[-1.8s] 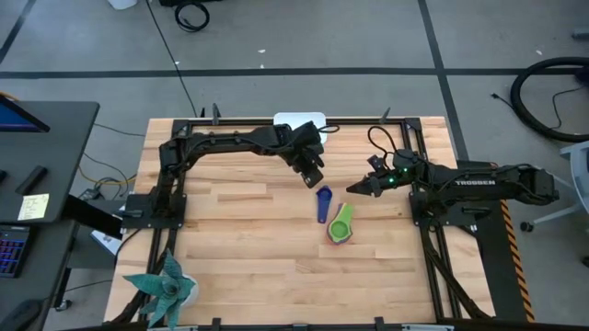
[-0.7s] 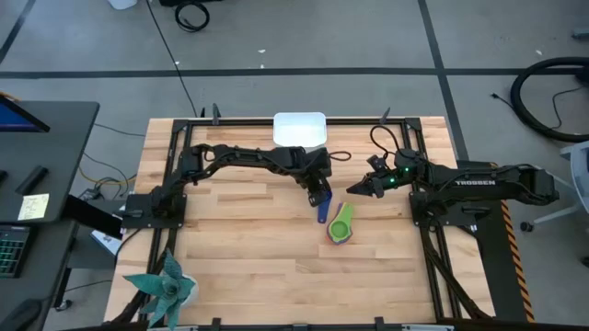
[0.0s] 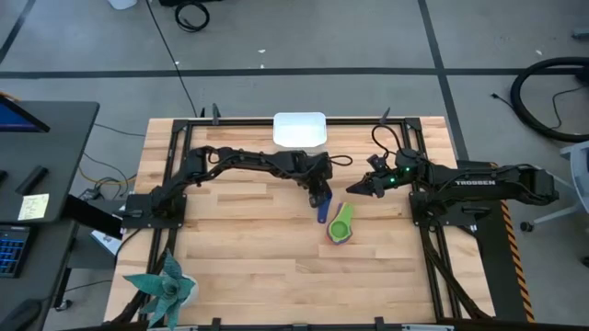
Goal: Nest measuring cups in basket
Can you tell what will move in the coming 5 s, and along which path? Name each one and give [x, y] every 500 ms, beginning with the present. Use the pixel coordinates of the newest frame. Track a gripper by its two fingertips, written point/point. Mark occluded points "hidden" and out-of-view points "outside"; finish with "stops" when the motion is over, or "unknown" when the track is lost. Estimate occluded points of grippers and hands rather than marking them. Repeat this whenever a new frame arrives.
blue measuring cup: [324, 202] [322, 202] [318, 193] [320, 196] [340, 222] [343, 223] [346, 230] [351, 237] [355, 242] [349, 243] [346, 242]
robot's left gripper: [320, 184]/[323, 191] [322, 187]/[324, 193] [317, 183]/[317, 183] [318, 177]/[319, 177] [340, 202]/[340, 203] [334, 206]/[334, 207] [331, 219]/[332, 219] [334, 227]/[334, 227] [340, 229]/[344, 229] [337, 230]/[338, 230] [331, 232]/[334, 232]
robot's right gripper: [346, 190]/[346, 190] [346, 189]/[346, 189] [348, 193]/[347, 193] [350, 198]/[350, 198] [354, 194]/[354, 194] [352, 172]/[352, 172] [360, 159]/[360, 159] stops

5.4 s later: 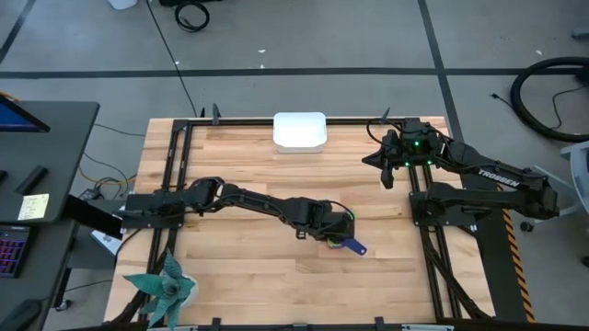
blue measuring cup: [348, 243] [345, 244] [342, 246] [340, 249] [341, 252] [338, 255] [334, 253] stops
green-topped stack of measuring cups: [339, 230] [337, 232] [336, 233] [334, 235] [333, 237] stops
robot's left gripper: [333, 237]/[335, 237] [332, 241]/[333, 241] [326, 240]/[330, 240] [326, 239]/[330, 240] [325, 244]/[327, 244] [323, 246]/[326, 246] [321, 243]/[327, 245] [319, 247]/[326, 249] [317, 243]/[323, 244] [346, 272]/[352, 271] [344, 282]/[349, 281]
robot's right gripper: [361, 161]/[361, 161] [361, 162]/[361, 161] [361, 161]/[361, 161] [361, 161]/[361, 161] [361, 161]/[361, 161] [361, 161]/[361, 161] [361, 161]/[361, 161] [361, 161]/[361, 161] [360, 170]/[360, 169] [353, 191]/[353, 191] [340, 202]/[339, 201]

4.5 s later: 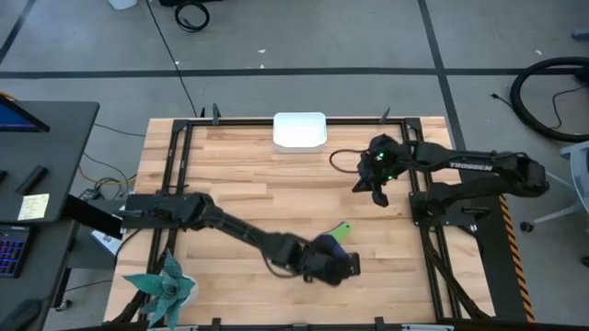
blue measuring cup: [335, 250] [335, 250] [336, 250] [338, 246] [339, 241] [339, 238] [339, 234] stops
robot's left gripper: [346, 272]/[352, 271] [344, 282]/[349, 281] [342, 276]/[348, 275] [343, 269]/[349, 269] [346, 258]/[351, 258] [347, 253]/[353, 253] [345, 270]/[351, 270] [338, 291]/[344, 291] [333, 297]/[339, 297] [326, 299]/[332, 300] [327, 299]/[334, 300]
robot's right gripper: [353, 191]/[353, 191] [340, 202]/[339, 201] [337, 212]/[337, 212] [340, 226]/[340, 226] [346, 234]/[346, 234] [347, 237]/[346, 237] [350, 228]/[350, 228] [355, 220]/[354, 216] [354, 219]/[352, 209] [367, 212]/[369, 205] [366, 215]/[362, 214]

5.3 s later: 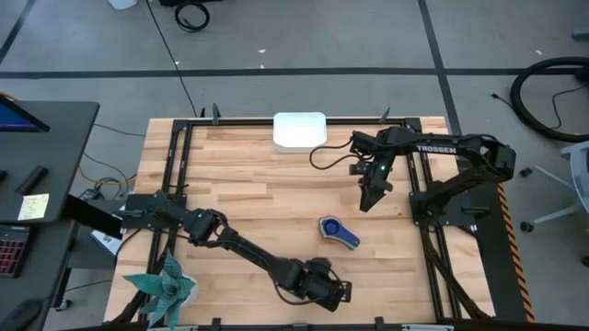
robot's left gripper: [333, 292]/[339, 292] [345, 279]/[351, 280] [360, 277]/[361, 277] [345, 261]/[345, 261] [352, 267]/[357, 264] [357, 270]/[362, 268] [351, 268]/[357, 267] [347, 255]/[354, 253] [344, 249]/[351, 247] stops
robot's right gripper: [363, 212]/[360, 211] [382, 208]/[374, 210] [397, 211]/[386, 211] [400, 215]/[388, 215] [398, 214]/[387, 214] stops

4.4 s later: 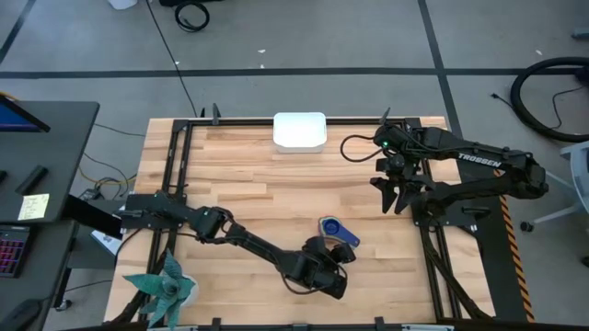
robot's right gripper: [396, 214]/[384, 213] [396, 214]/[384, 213] [396, 214]/[384, 213] [375, 210]/[368, 204] [361, 199]/[359, 192] [357, 208]/[356, 201] [353, 215]/[354, 209] [351, 233]/[351, 229] [350, 245]/[350, 240] [352, 249]/[351, 244] [351, 242]/[350, 239]

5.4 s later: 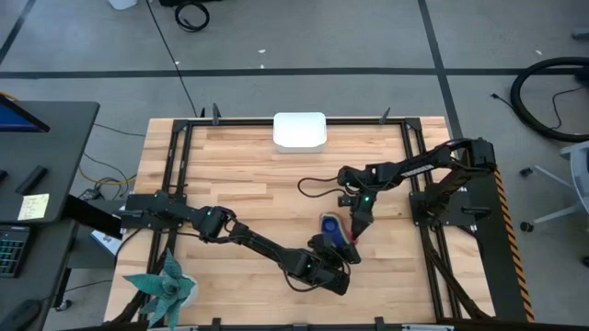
robot's left gripper: [348, 244]/[354, 243] [348, 244]/[354, 243] [343, 244]/[350, 243] [342, 247]/[350, 247] [342, 238]/[349, 238] [352, 232]/[360, 233] [353, 238]/[361, 240] [358, 256]/[365, 257] [349, 270]/[356, 271] [330, 253]/[337, 252] [339, 238]/[347, 239]

